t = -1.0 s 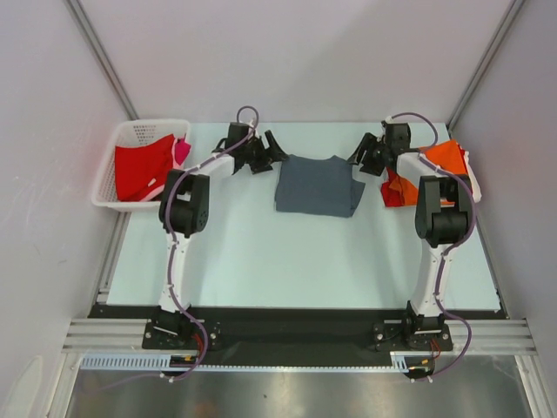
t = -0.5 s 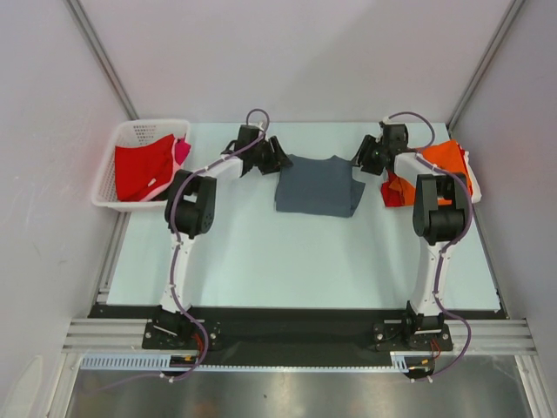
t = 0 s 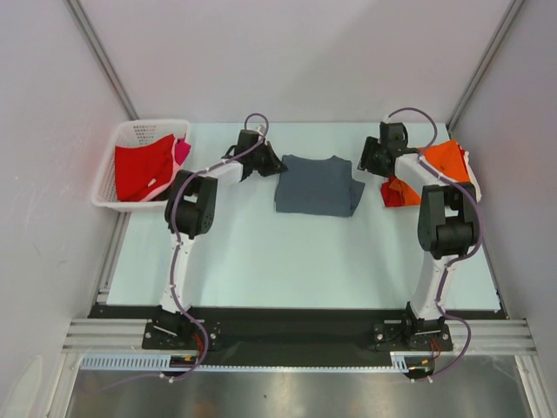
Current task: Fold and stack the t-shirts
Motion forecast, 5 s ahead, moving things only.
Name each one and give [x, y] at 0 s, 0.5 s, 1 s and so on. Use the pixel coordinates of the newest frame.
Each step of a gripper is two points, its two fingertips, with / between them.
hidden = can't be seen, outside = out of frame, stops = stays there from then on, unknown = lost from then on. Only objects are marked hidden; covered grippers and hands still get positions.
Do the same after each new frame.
folded grey-blue t-shirt: [317, 185] [315, 187] [315, 187] [313, 187] [312, 187] [312, 187] [311, 187] [311, 186] [329, 177] [361, 159] [422, 166]
robot's left gripper: [287, 170]/[287, 170] [280, 173]/[280, 173] [280, 175]/[280, 175] [279, 174]/[279, 174] [277, 171]/[277, 171] [271, 173]/[281, 167] [270, 172]/[282, 165] [274, 170]/[281, 166] [282, 165]/[282, 165] [314, 144]/[314, 144] [389, 147]/[389, 147]
robot's right gripper: [360, 167]/[374, 171] [362, 169]/[375, 169] [380, 186]/[390, 184] [378, 190]/[378, 190] [363, 187]/[374, 186] [353, 166]/[370, 170] [338, 168]/[350, 173] [332, 162]/[339, 165] [333, 165]/[333, 165] [381, 132]/[381, 132] [475, 137]/[475, 137]

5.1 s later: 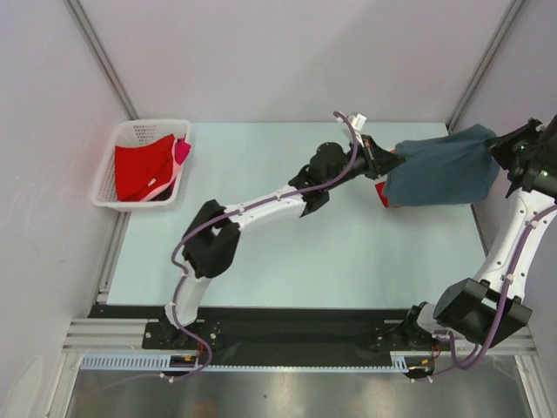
robot's left gripper: [403, 157]/[403, 157] [421, 152]/[421, 152] [413, 152]/[413, 152] [405, 149]/[405, 149] [369, 138]/[386, 131] [332, 121]/[353, 117] [308, 124]/[330, 123] [314, 137]/[334, 137] [320, 143]/[339, 143] [310, 147]/[331, 145] [275, 174]/[299, 170]
robot's right gripper: [491, 143]/[491, 143] [489, 156]/[489, 156] [485, 145]/[485, 145] [477, 141]/[477, 141] [461, 121]/[475, 139] [456, 117]/[477, 134] [456, 129]/[456, 130] [448, 142]/[448, 142] [448, 145]/[448, 145] [441, 128]/[441, 128] [366, 128]/[369, 130]

